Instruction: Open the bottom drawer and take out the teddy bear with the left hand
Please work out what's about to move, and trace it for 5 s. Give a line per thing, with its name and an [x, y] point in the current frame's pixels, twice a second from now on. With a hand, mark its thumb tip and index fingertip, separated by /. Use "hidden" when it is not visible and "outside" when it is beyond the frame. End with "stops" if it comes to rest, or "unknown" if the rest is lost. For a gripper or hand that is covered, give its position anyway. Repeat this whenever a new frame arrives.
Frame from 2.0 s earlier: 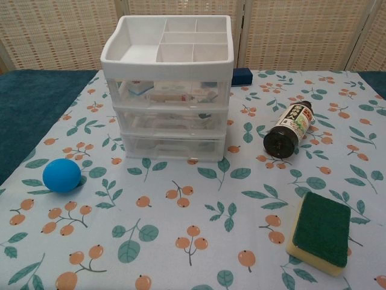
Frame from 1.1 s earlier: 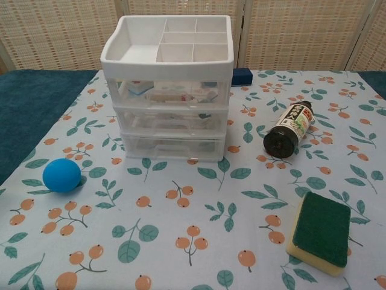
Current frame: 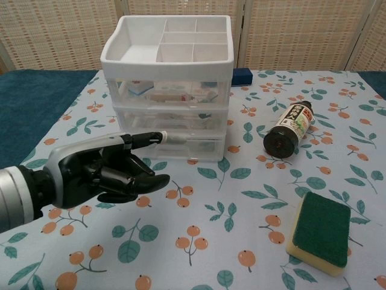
clear plastic bottom drawer: [174, 127] [174, 127] [174, 127] [174, 127] [174, 127] [174, 127] [174, 127] [175, 126] [175, 130] [175, 135] [175, 135]
robot hand: [168, 178]/[185, 140] [193, 176]/[194, 153] [203, 170]/[197, 161] [191, 159]/[196, 160] [190, 153]/[183, 157] [190, 148]/[181, 154] [189, 147]/[181, 153] [187, 147]/[180, 153] [185, 152]/[180, 156] [184, 158]/[186, 161] [178, 164]/[177, 167]

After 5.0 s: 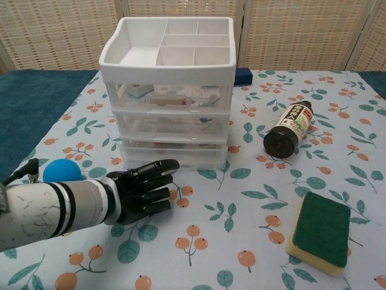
clear plastic bottom drawer: [175, 135] [175, 135] [175, 135] [175, 135] [175, 135] [175, 135] [175, 136] [174, 142] [173, 151] [172, 163] [172, 169]
fluffy tan teddy bear keychain: hidden hidden hidden hidden hidden hidden hidden hidden [166, 144] [165, 154] [165, 158]
small gold clip: hidden hidden hidden hidden hidden hidden hidden hidden [205, 145] [205, 155] [205, 160]
robot hand: [178, 164]/[177, 167] [173, 159]/[177, 150] [163, 164]/[171, 142] [156, 167]/[163, 143] [154, 171]/[162, 144] [155, 176]/[164, 146] [158, 178]/[168, 149] [160, 183]/[170, 158] [159, 191]/[170, 169] [157, 203]/[169, 183] [155, 211]/[168, 192]

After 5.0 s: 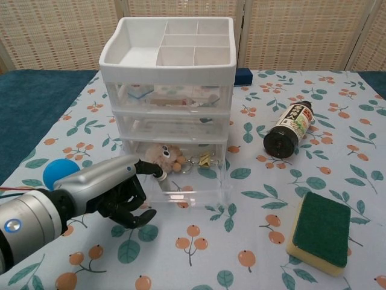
fluffy tan teddy bear keychain: [165, 158] [165, 161] [165, 161] [165, 161] [165, 161] [164, 161] [163, 162] [163, 162] [162, 161] [165, 164] [170, 170]
robot hand: [155, 211]/[168, 192] [152, 217]/[172, 190] [142, 205]/[169, 165] [156, 179]/[181, 160] [162, 160]/[182, 154] [162, 160]/[178, 156] [162, 165]/[176, 162] [153, 162]/[167, 165] [136, 155]/[148, 158] [136, 157]/[151, 158] [148, 163]/[166, 164]

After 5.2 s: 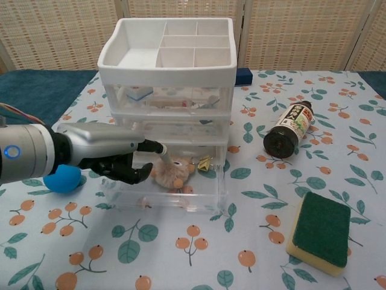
fluffy tan teddy bear keychain: [172, 172] [172, 172] [172, 172] [172, 172] [172, 172] [172, 172] [169, 171] [166, 169] [165, 166] [159, 161] [129, 148]
robot hand: [151, 165]/[171, 166] [140, 160]/[170, 141] [145, 163]/[175, 141] [151, 171]/[183, 152] [155, 176]/[187, 157] [157, 178]/[186, 162] [158, 181]/[179, 165] [162, 181]/[170, 169] [165, 180]/[164, 170] [159, 176]/[155, 165] [130, 162]/[122, 152]

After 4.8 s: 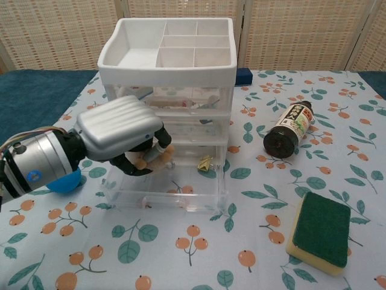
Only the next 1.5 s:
fluffy tan teddy bear keychain: [152, 155] [93, 138] [67, 144] [52, 153]
robot hand: [151, 170]/[145, 159] [98, 150]/[87, 140] [75, 141]/[76, 129] [46, 131]/[63, 103]

